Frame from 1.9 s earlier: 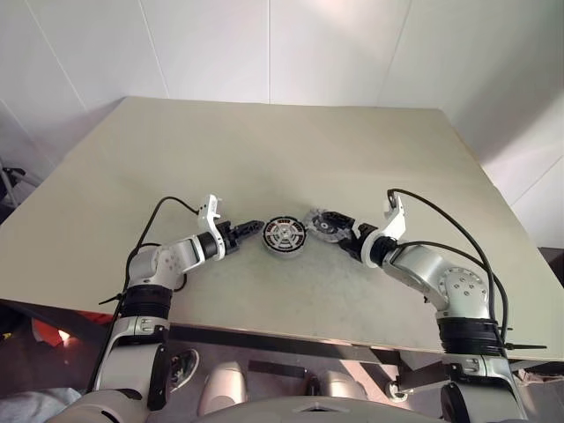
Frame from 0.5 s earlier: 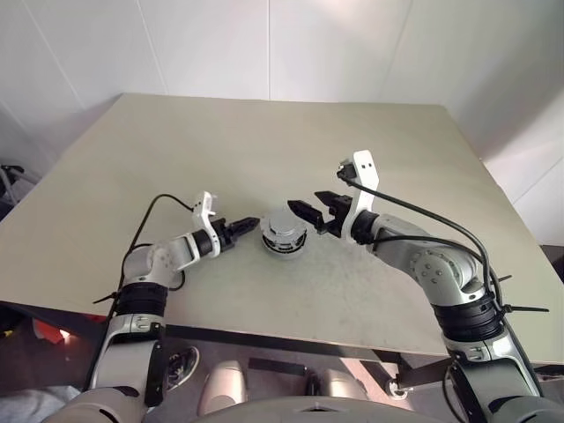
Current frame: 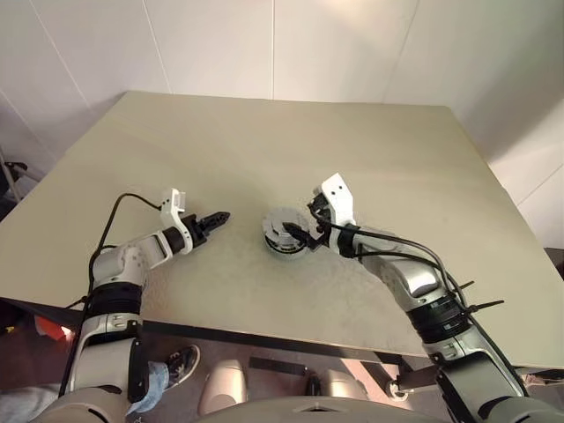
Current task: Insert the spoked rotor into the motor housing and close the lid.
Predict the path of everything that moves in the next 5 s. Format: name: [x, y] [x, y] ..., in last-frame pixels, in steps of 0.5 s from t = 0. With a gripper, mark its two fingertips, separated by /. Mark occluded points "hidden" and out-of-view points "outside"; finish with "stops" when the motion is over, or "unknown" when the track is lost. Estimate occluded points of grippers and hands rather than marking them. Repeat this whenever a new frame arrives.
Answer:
grey round lid: [285, 226] [283, 227] [283, 228] [289, 225] [293, 229] [292, 230] [292, 231] [291, 231] [293, 232] [296, 234] [300, 235]
silver motor housing: [286, 238] [285, 238] [285, 238] [289, 237] [293, 236] [292, 236] [292, 237] [291, 237] [293, 238] [296, 240] [300, 241]
left gripper: [230, 213]/[228, 217] [235, 214]/[234, 218] [237, 216]/[235, 219] [240, 211]/[238, 214] [243, 213]/[241, 217] [243, 215]/[241, 219] [242, 218]/[241, 221] [243, 220]/[241, 223] [244, 220]/[242, 224] [245, 222]/[243, 226] [258, 216]/[256, 219]
right gripper: [282, 223]/[308, 206] [272, 228]/[297, 206] [271, 231]/[295, 211] [279, 230]/[299, 211] [283, 234]/[304, 216] [282, 235]/[302, 216] [281, 236]/[300, 217] [281, 235]/[300, 216] [283, 237]/[302, 217] [286, 240]/[305, 219] [292, 242]/[310, 221]

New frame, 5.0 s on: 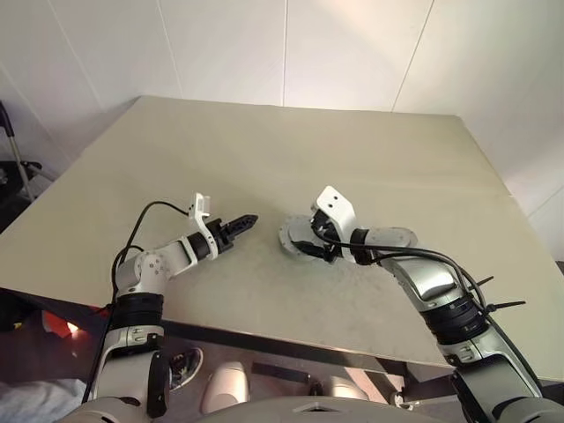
left gripper: [258, 216]/[256, 219] [266, 219]/[264, 222] [268, 220]/[266, 224] [266, 220]/[264, 224] [265, 220]/[264, 224] [265, 221]/[264, 225] [265, 222]/[264, 226] stops

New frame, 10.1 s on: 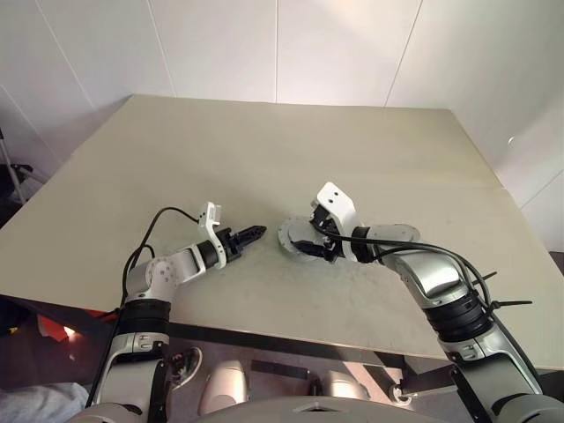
left gripper: [266, 226]/[264, 230] [268, 227]/[267, 231] [273, 225]/[272, 229] [284, 215]/[282, 219] [299, 200]/[296, 204] [309, 196]/[307, 199] [305, 203]/[303, 207] [301, 211]/[298, 216] [299, 217]/[296, 221] stops
right gripper: [291, 242]/[309, 221] [291, 242]/[309, 221] [291, 243]/[309, 222] [291, 245]/[309, 223] [291, 245]/[309, 224] [291, 246]/[309, 226] [290, 245]/[311, 224] [290, 245]/[312, 222] [292, 245]/[314, 220] [312, 245]/[323, 235] [327, 244]/[329, 246]

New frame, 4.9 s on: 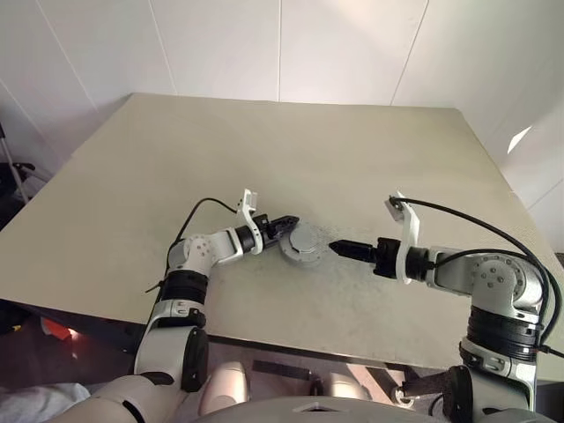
grey round lid: [303, 241] [299, 240] [297, 238] [297, 231] [312, 197] [310, 175] [300, 170] [292, 178] stops
silver motor housing: [303, 247] [299, 246] [297, 244] [296, 238] [311, 203] [309, 182] [298, 177] [290, 186] stops
left gripper: [299, 218]/[296, 222] [294, 219]/[292, 223] [293, 216]/[291, 220] [285, 214]/[283, 218] [277, 209]/[275, 213] [271, 193]/[271, 202] [272, 168]/[276, 190] [286, 166]/[284, 188] [285, 165]/[282, 186] [281, 162]/[281, 185] [280, 165]/[281, 186]
right gripper: [329, 244]/[330, 247] [323, 241]/[324, 245] [293, 237]/[299, 246] [285, 228]/[292, 241] [302, 191]/[307, 206] [302, 167]/[305, 184] [291, 161]/[295, 181] [283, 172]/[288, 189] stops

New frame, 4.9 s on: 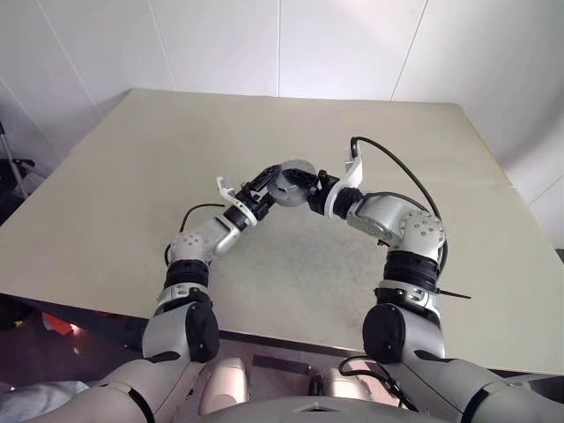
grey round lid: [293, 179] [294, 179] [296, 178] [296, 178] [297, 179] [298, 180] [298, 181] [286, 179] [229, 174] [198, 185] [202, 184]
silver motor housing: [292, 187] [293, 187] [295, 186] [295, 186] [297, 187] [298, 188] [298, 189] [286, 187] [229, 180] [198, 190] [202, 189]
left gripper: [280, 165]/[282, 186] [279, 167]/[278, 184] [282, 167]/[281, 185] [283, 166]/[282, 185] [283, 168]/[282, 187] [284, 171]/[283, 189] [284, 170]/[283, 189] [271, 171]/[271, 188] [212, 168]/[214, 184] [171, 176]/[175, 188] [134, 160]/[135, 168]
right gripper: [282, 172]/[288, 190] [284, 171]/[290, 189] [285, 171]/[291, 189] [285, 170]/[291, 189] [285, 164]/[294, 187] [285, 160]/[297, 185] [286, 161]/[299, 185] [286, 162]/[299, 186] [285, 162]/[298, 185] [285, 165]/[296, 185] [288, 178]/[294, 187]

